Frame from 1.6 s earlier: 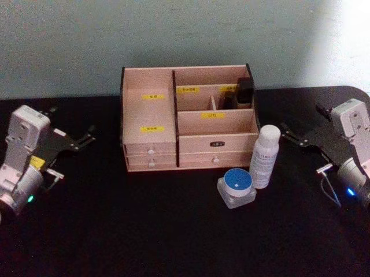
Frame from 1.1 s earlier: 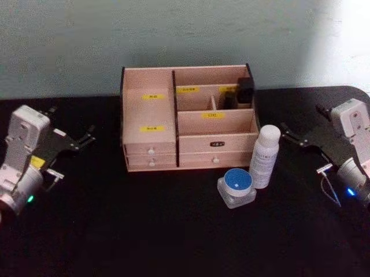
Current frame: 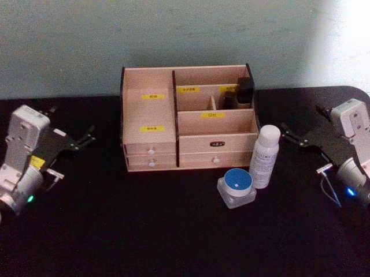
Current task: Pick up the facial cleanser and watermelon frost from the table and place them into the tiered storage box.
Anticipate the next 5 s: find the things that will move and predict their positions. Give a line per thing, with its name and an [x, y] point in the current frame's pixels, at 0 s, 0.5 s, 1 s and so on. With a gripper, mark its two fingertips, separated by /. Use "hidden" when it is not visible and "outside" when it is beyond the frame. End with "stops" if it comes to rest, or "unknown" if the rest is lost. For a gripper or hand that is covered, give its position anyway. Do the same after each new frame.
white cleanser bottle: [264, 157] [264, 157] [264, 157] [264, 157] [264, 157] [264, 157] [264, 157] [264, 157] [264, 157] [263, 158] [268, 148]
robot's right gripper: [285, 124]/[318, 105] [285, 124]/[318, 105] [287, 125]/[320, 107] [298, 144]/[332, 125] [289, 168]/[321, 149] [271, 170]/[301, 153] [256, 163]/[286, 145] [249, 159]/[278, 141] [250, 158]/[277, 141] [255, 154]/[272, 144] [260, 148]/[278, 137]

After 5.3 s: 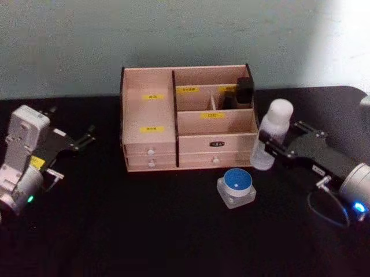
white cleanser bottle: [272, 134] [256, 102] [235, 89] [214, 76] [204, 73] [201, 79] [201, 89] [200, 96] [198, 97] [194, 95] [195, 95]
robot's right gripper: [264, 131]/[282, 120] [248, 98]/[266, 87] [220, 79]/[237, 68] [201, 67]/[218, 57] [195, 68]/[212, 58] [193, 75]/[209, 66] [193, 87]/[209, 78] [193, 94]/[209, 84] [192, 95]/[208, 85] [189, 98]/[212, 83] [188, 99]/[214, 82]

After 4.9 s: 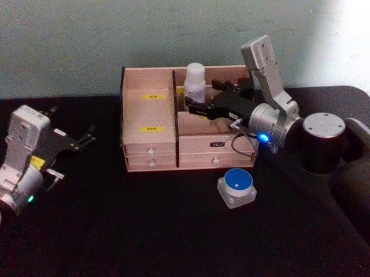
clear jar with blue lid: [236, 188] [236, 188] [236, 188] [236, 188] [236, 188] [236, 188] [236, 188] [236, 186] [234, 178] [232, 169] [217, 146]
robot's right gripper: [188, 99]/[214, 82] [192, 103]/[219, 85] [209, 139]/[235, 117] [223, 170]/[249, 145] [229, 190]/[253, 164] [227, 191]/[250, 167] [225, 191]/[248, 167] [226, 190]/[246, 168] [228, 187]/[244, 170] [226, 173]/[243, 156] [209, 142]/[227, 125]

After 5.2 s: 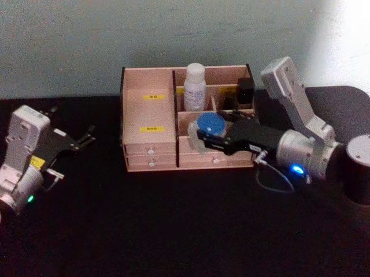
clear jar with blue lid: [208, 133] [183, 115] [168, 106] [156, 101] [152, 104] [151, 106] stops
robot's right gripper: [201, 130]/[218, 113] [173, 111]/[191, 95] [155, 101]/[173, 86] [144, 95]/[162, 81] [140, 101]/[158, 88] [140, 102]/[158, 89] [138, 106]/[163, 88] [138, 102]/[163, 84] [146, 74]/[173, 56] [183, 58]/[214, 41] [234, 72]/[267, 57]

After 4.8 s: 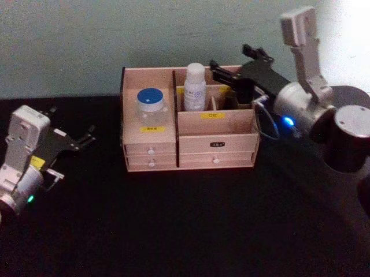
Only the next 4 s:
robot's right gripper: [215, 63]/[247, 48] [259, 85]/[293, 73] [279, 126]/[313, 116] [275, 141]/[308, 131] stops

